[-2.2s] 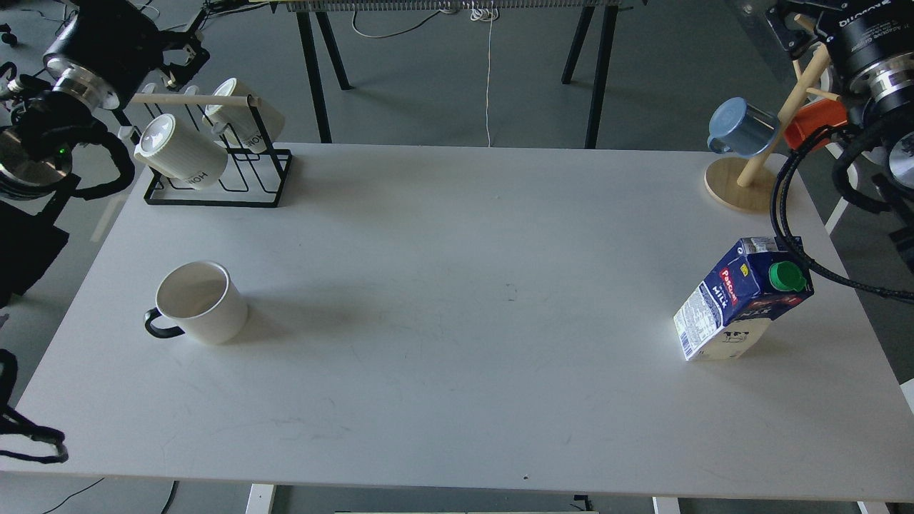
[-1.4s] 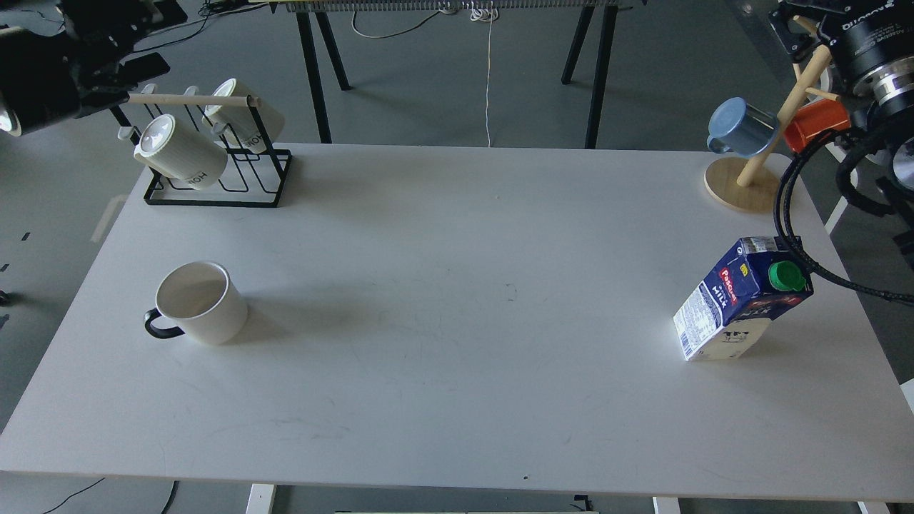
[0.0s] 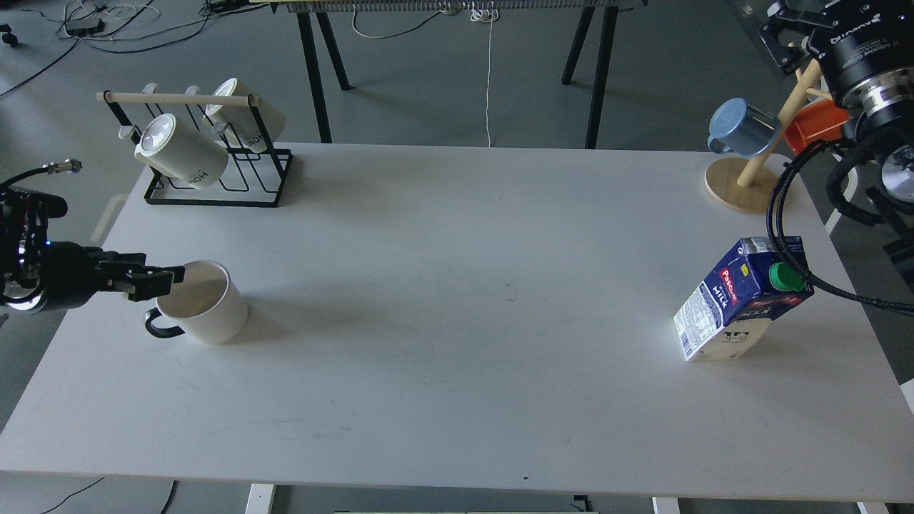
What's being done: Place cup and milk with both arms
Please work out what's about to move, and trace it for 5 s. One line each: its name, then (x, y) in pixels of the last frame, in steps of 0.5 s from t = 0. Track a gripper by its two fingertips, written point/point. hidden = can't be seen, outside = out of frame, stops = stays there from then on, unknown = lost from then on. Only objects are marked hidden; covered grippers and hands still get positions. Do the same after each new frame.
white mug with black handle: (200, 301) (203, 302) (230, 298) (347, 268) (435, 301) (475, 326) stops
robot's left gripper: (168, 282)/(131, 273) (176, 286)/(161, 282) (181, 290)/(180, 290) (319, 248)/(318, 248) (445, 285)/(443, 284) (463, 311)/(458, 304) (453, 260)/(428, 240) (343, 17)/(340, 77) outside/(238, 2) outside/(201, 19) outside/(180, 28)
robot's right gripper: outside outside outside outside outside outside outside outside outside outside/(882, 287) (855, 350)/(783, 375)

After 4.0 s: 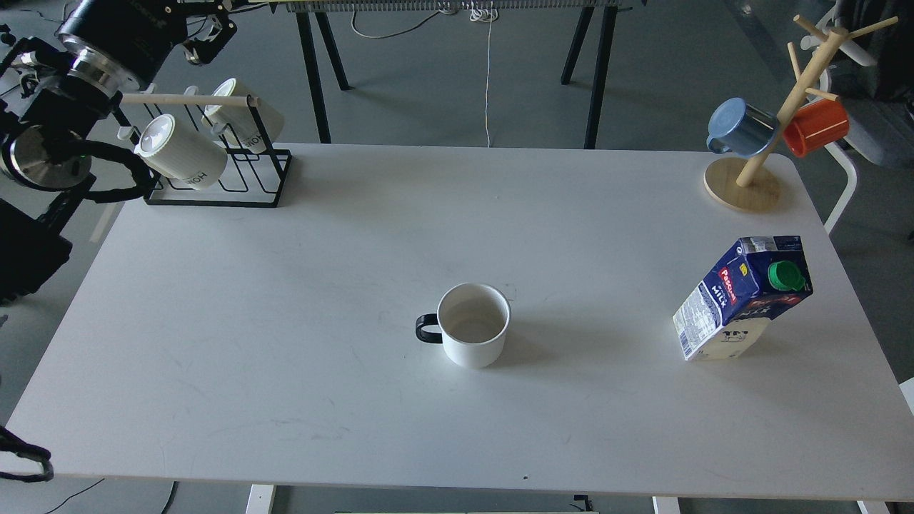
blue and white milk carton: (743, 298) (743, 298) (743, 298) (743, 298) (743, 298) (740, 296) (738, 294) (705, 288) (623, 290) (560, 295) (547, 291)
robot's left gripper: outside/(238, 2) outside/(200, 21) outside/(178, 29) outside/(164, 46) outside/(147, 46) outside/(146, 47) outside/(139, 60) outside/(139, 63) outside/(141, 65) (82, 4)/(141, 71) (81, 11)/(140, 78)
robot's right gripper: outside outside/(880, 304) (845, 350)/(775, 376) (778, 342)/(710, 365) (783, 319)/(711, 336) (790, 313)/(718, 327) (771, 289)/(719, 298) (738, 270)/(700, 278) (626, 293)/(586, 307) (572, 286)/(545, 297) (563, 277)/(535, 291)

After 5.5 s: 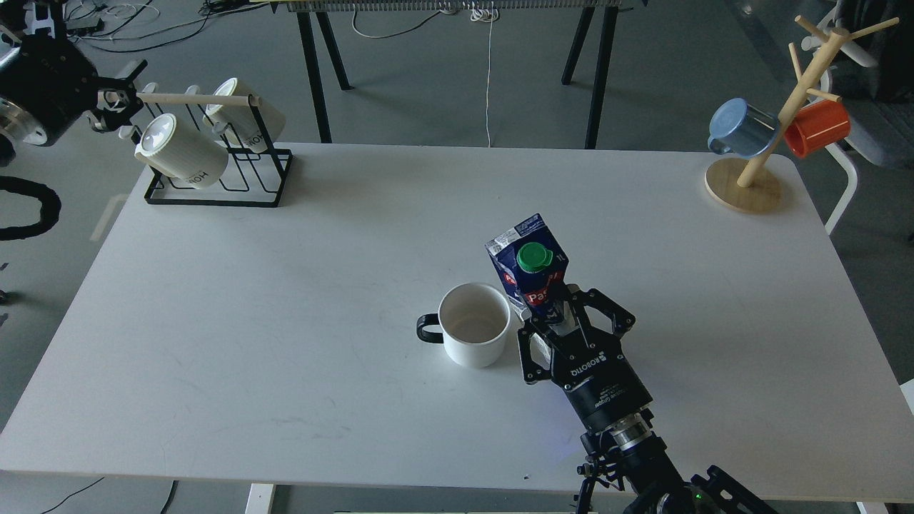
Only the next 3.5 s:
blue and white milk carton: (534, 287) (543, 302) (558, 314) (564, 314) stops
robot's left gripper: (93, 18)/(148, 84) (92, 16)/(146, 83) (90, 17)/(144, 84) (79, 14)/(134, 82) (62, 6)/(121, 74) (82, 9)/(154, 66) (84, 28)/(160, 73) (100, 27)/(177, 68)
robot's right gripper: (545, 277)/(515, 294) (542, 297)/(511, 316) (579, 308)/(520, 339) (597, 317)/(534, 346) (699, 333)/(629, 362) (910, 182)/(805, 218) (911, 18)/(806, 66) outside/(764, 30)

